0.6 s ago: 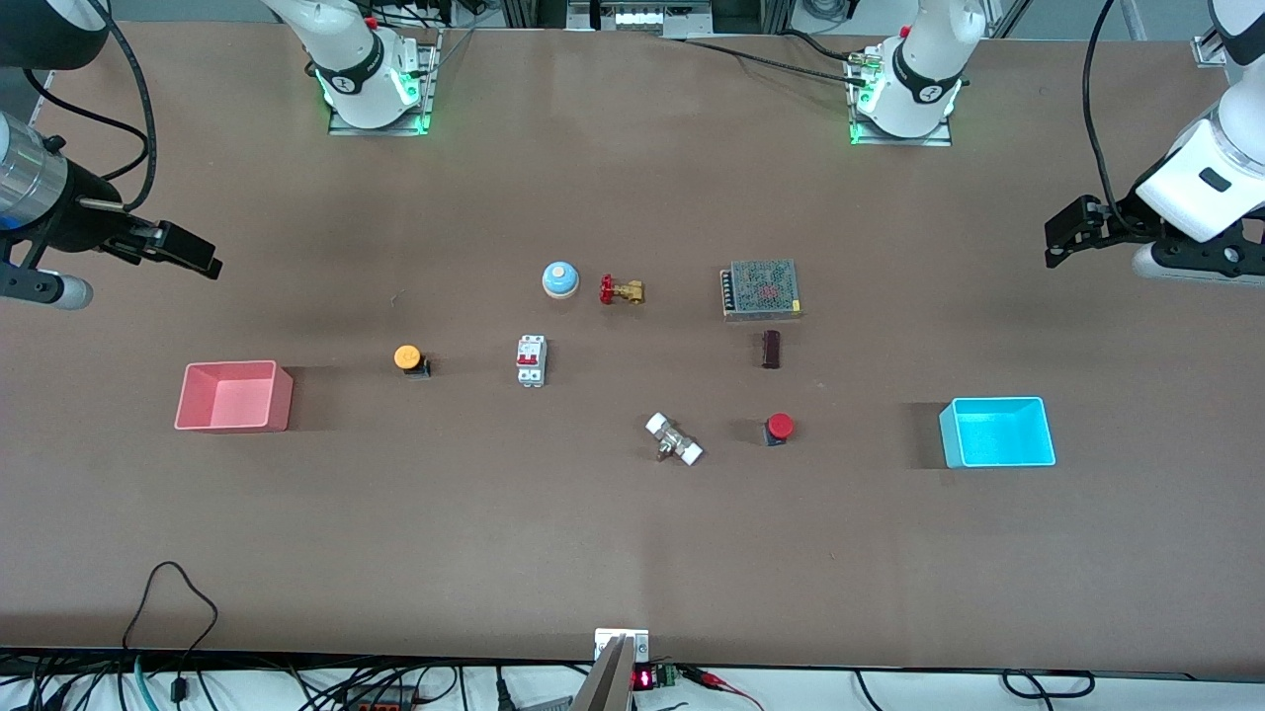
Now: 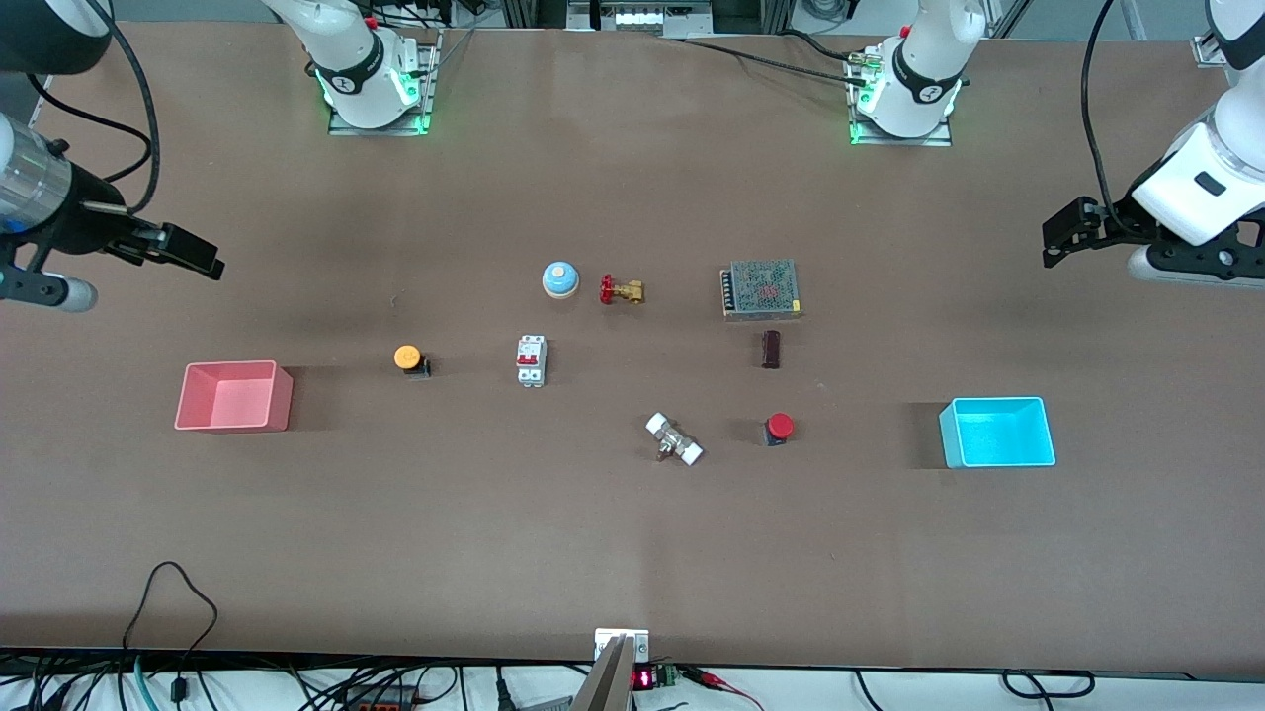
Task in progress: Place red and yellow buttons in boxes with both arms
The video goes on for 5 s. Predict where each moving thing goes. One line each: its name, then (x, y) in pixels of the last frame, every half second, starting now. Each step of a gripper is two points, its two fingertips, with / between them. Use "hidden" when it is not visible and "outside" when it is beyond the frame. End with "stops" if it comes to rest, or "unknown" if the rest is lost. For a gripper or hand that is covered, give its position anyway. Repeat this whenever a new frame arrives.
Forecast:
robot's left gripper: (1046, 262)/(1126, 269) (965, 297)/(1035, 304) (823, 388)/(886, 386) (775, 439)/(831, 433) (751, 439)/(802, 431) (745, 433)/(788, 427) (769, 440)/(789, 437) (812, 433)/(835, 430) (941, 432)/(966, 432) (1036, 422)/(1061, 424) (988, 433)/(1011, 436)
robot's right gripper: (146, 259)/(217, 272) (237, 301)/(302, 309) (331, 341)/(390, 342) (367, 369)/(422, 366) (384, 373)/(436, 369) (385, 370)/(436, 366) (400, 371)/(424, 369) (393, 375)/(417, 373) (263, 379)/(291, 379) (167, 387)/(194, 386) (205, 406)/(230, 403)

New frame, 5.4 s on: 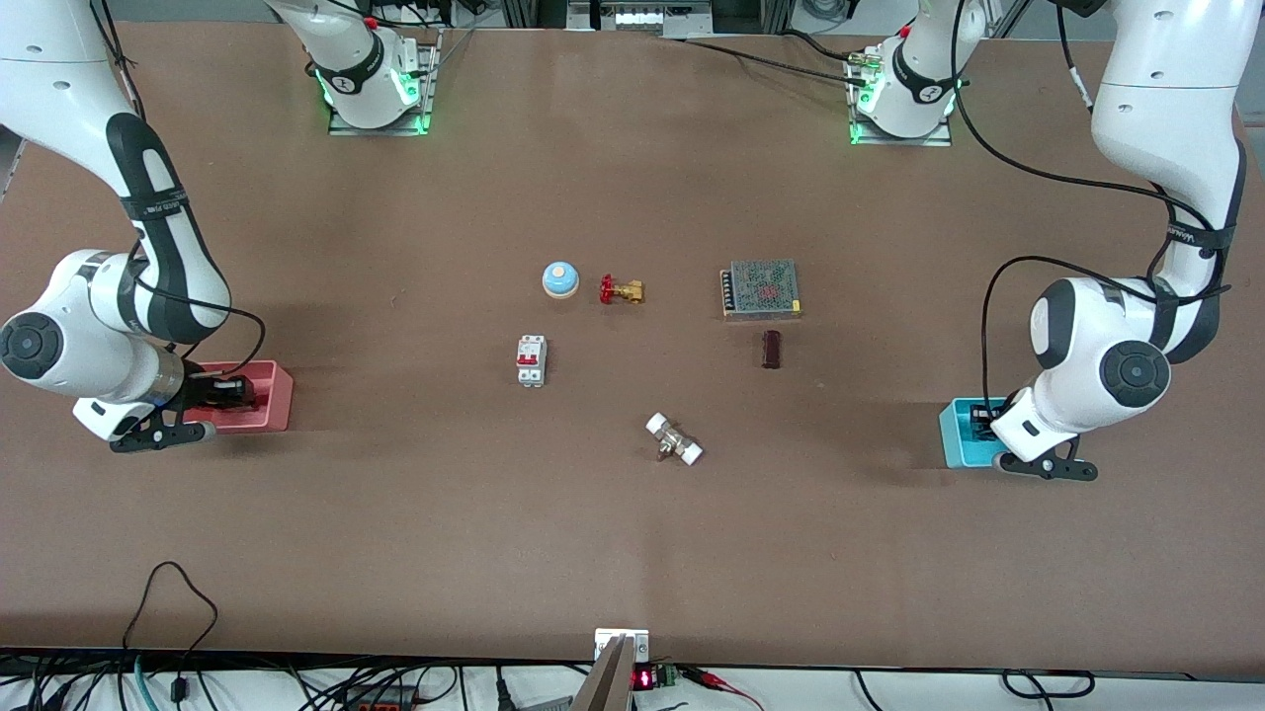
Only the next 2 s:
robot's left gripper: (979, 430)/(1002, 432) (970, 427)/(1025, 433) (991, 421)/(1053, 427) (1020, 400)/(1093, 410) (1066, 391)/(1150, 400)
robot's right gripper: (223, 405)/(247, 401) (215, 406)/(254, 400) (181, 413)/(239, 403) (148, 325)/(222, 318) (148, 256)/(226, 254)

